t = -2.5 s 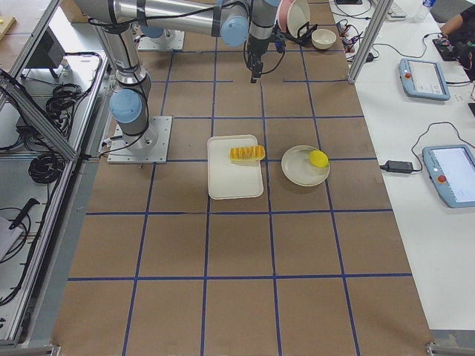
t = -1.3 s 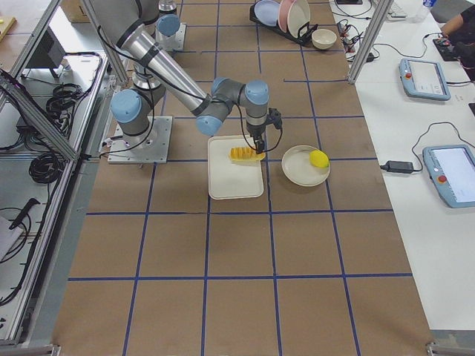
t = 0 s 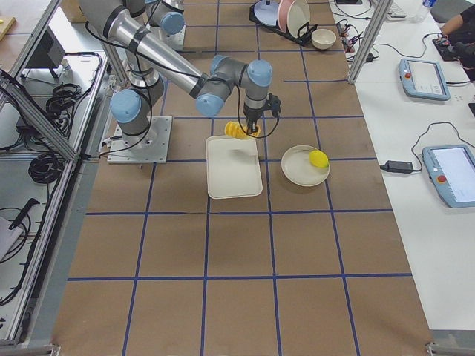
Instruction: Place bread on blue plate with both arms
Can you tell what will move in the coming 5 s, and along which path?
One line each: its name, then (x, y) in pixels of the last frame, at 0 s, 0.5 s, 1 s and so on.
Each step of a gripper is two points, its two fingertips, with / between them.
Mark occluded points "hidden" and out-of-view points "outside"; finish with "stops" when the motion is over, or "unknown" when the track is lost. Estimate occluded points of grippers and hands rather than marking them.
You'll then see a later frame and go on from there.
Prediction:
yellow ridged bread: (242, 131) (244, 113) (246, 96) (247, 82) (247, 82) (247, 83) (247, 83) (247, 83) (247, 82) (248, 80) (253, 72)
blue plate: (268, 13) hidden hidden hidden hidden hidden hidden hidden (264, 68) (263, 75) (263, 77)
left gripper: (252, 134)/(252, 128) (253, 117)/(253, 111) (254, 99)/(254, 94) (255, 85)/(255, 80) (255, 85)/(255, 80) (255, 86)/(255, 80) (255, 86)/(255, 81) (255, 86)/(255, 81) (256, 85)/(256, 80) (256, 83)/(256, 78) (262, 75)/(262, 70)
right gripper: (267, 4)/(270, 1) (267, 5)/(270, 2) (267, 5)/(270, 3) (267, 5)/(269, 3) outside outside (267, 23)/(269, 21) (275, 40)/(277, 41) (279, 55)/(280, 58) (278, 67)/(279, 71) (274, 57)/(274, 62)

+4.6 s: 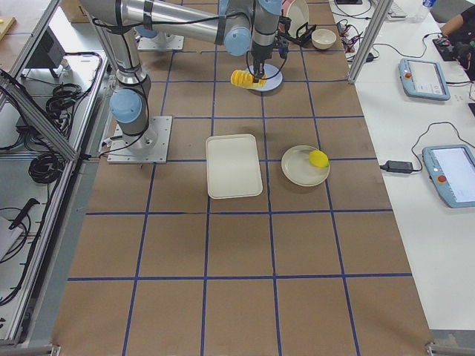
yellow ridged bread: (248, 79) (255, 70) (261, 67) (262, 70) (263, 73) stops
left gripper: (256, 83)/(256, 78) (263, 73)/(263, 68) (268, 69)/(268, 65) (270, 75)/(270, 70) (272, 80)/(271, 74) (274, 86)/(273, 79) (265, 89)/(265, 81) (262, 87)/(263, 80) (263, 82)/(264, 75) stops
right gripper: (278, 70)/(279, 74) (272, 54)/(273, 58) (267, 39)/(268, 43) (264, 39)/(265, 43) (261, 39)/(262, 43) (258, 39)/(259, 42) (258, 39)/(259, 42) (258, 38)/(260, 41) (260, 37)/(261, 40) stops

